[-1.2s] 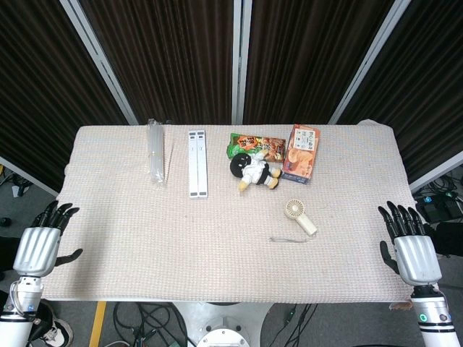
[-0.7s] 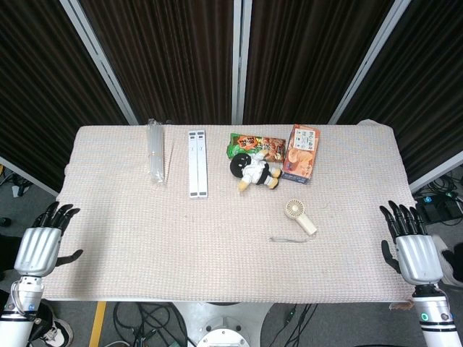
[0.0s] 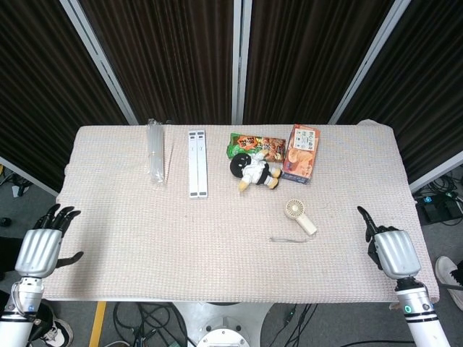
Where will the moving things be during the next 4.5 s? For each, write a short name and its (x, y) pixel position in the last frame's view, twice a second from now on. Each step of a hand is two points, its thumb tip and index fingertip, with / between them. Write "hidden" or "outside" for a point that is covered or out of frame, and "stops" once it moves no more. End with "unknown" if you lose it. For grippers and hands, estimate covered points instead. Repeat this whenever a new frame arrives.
right robot hand: (370, 248)/(358, 207) (344, 249)/(330, 213) (325, 246)/(311, 215) (317, 243)/(305, 215) (315, 243)/(303, 216) (314, 244)/(301, 216) (315, 244)/(303, 216) (314, 245)/(303, 216) (317, 239)/(306, 206) (347, 237)/(338, 198)

